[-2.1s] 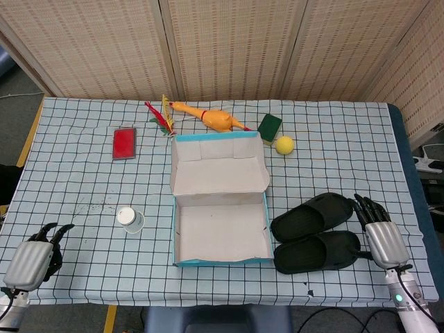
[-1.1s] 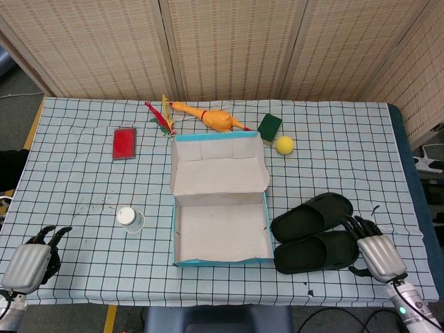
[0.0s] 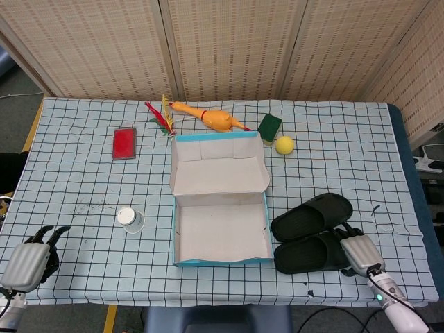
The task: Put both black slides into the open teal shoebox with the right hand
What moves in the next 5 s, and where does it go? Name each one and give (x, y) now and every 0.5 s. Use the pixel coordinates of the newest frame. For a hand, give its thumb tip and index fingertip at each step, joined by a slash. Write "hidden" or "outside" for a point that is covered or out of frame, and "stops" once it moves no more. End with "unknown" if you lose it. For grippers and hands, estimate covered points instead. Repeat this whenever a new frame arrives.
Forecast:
black slide: (317, 252) (318, 252) (319, 252) (319, 250) (309, 242) (268, 241) (243, 242) (226, 237) (218, 229) (213, 222) (213, 224)
open teal shoebox: (221, 200) (221, 200) (221, 200) (221, 200) (221, 200) (221, 200) (221, 199) (215, 193) (212, 189) stops
right robot hand: (341, 271)/(330, 230) (341, 267)/(331, 231) (343, 268)/(334, 232) (345, 265)/(336, 228) (337, 255)/(330, 217) (299, 251)/(287, 212) (269, 248)/(257, 213) (250, 239)/(241, 206) (245, 233)/(235, 200) (243, 228)/(233, 195) (239, 230)/(230, 198)

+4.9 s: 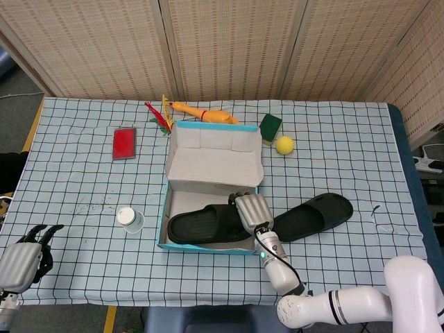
black slide: (211, 224) (219, 225) (210, 229) (213, 237) stops
black slide: (312, 217) (312, 217) (312, 217) (312, 217) (312, 217) (312, 217) (312, 217) (312, 217) (312, 217) (313, 205) (292, 197)
open teal shoebox: (212, 189) (216, 187) (214, 189) (212, 198) stops
right robot hand: (239, 230)/(230, 198) (241, 230)/(232, 199) (234, 232)/(223, 203) (237, 227)/(220, 195) (284, 222)/(267, 182) (312, 235)/(296, 190) (325, 241)/(309, 198) (326, 237)/(312, 196) (321, 232)/(309, 199) (321, 223)/(315, 189) (301, 220)/(295, 181)

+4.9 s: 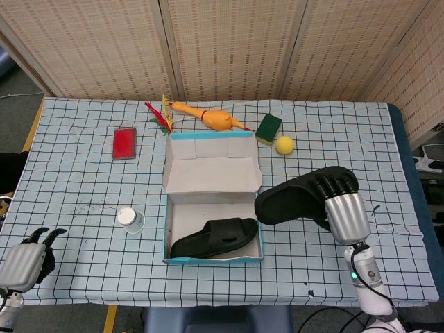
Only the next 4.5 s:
black slide: (214, 238) (214, 238) (214, 238) (214, 238) (214, 237) (214, 240) (215, 252) (221, 252) stops
black slide: (307, 196) (234, 200) (208, 199) (200, 202) (205, 203) (210, 209) (211, 225) (215, 225) stops
right robot hand: (314, 220)/(310, 180) (248, 223)/(236, 183) (219, 222)/(209, 184) (210, 222)/(200, 187) (213, 223)/(205, 190) (217, 227)/(209, 197) (219, 238)/(207, 209) (227, 233)/(214, 201) (256, 228)/(250, 201) (274, 224)/(271, 201)

